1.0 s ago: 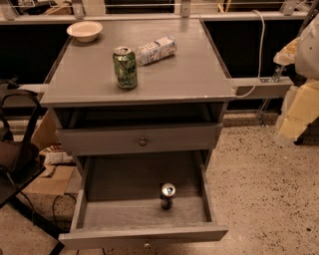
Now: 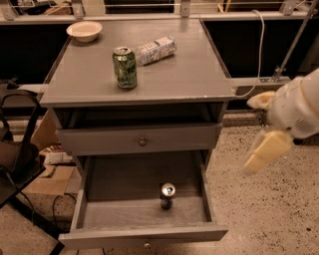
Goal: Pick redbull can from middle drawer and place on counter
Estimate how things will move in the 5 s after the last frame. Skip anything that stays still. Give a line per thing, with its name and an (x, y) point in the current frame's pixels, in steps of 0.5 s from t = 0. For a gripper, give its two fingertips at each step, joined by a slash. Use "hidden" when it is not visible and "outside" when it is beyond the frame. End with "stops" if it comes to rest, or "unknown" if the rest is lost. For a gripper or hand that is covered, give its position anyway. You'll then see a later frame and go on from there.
blue and silver Red Bull can: (167, 196) (167, 196) (167, 196) (167, 196) (167, 196) (167, 196) (167, 196) (167, 196) (167, 196) (172, 197) (187, 187)
robot gripper with yellow fingers: (245, 172)/(248, 103) (219, 189)/(229, 130) (206, 184)/(223, 134) (201, 180)/(222, 134) (194, 186)/(215, 140) (181, 194)/(202, 150) (167, 204)/(185, 160) (162, 207)/(175, 170) (158, 200)/(163, 182) (162, 197)/(167, 183) (176, 184)/(181, 172)

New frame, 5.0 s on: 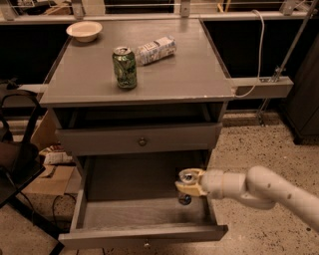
blue and silver Red Bull can: (187, 187) (210, 149) (232, 104) (236, 65) (221, 54) (208, 56) (200, 64) (195, 70) stops
robot gripper with yellow fingers: (176, 184)/(181, 172) (199, 143)/(206, 131) (220, 95)/(228, 84) (224, 53)/(233, 42) (211, 42)/(220, 32) (198, 45)/(207, 35) (190, 54)/(199, 44) (184, 61)/(194, 50) (182, 62)/(194, 50) (179, 66)/(203, 45) (180, 59)/(217, 27)

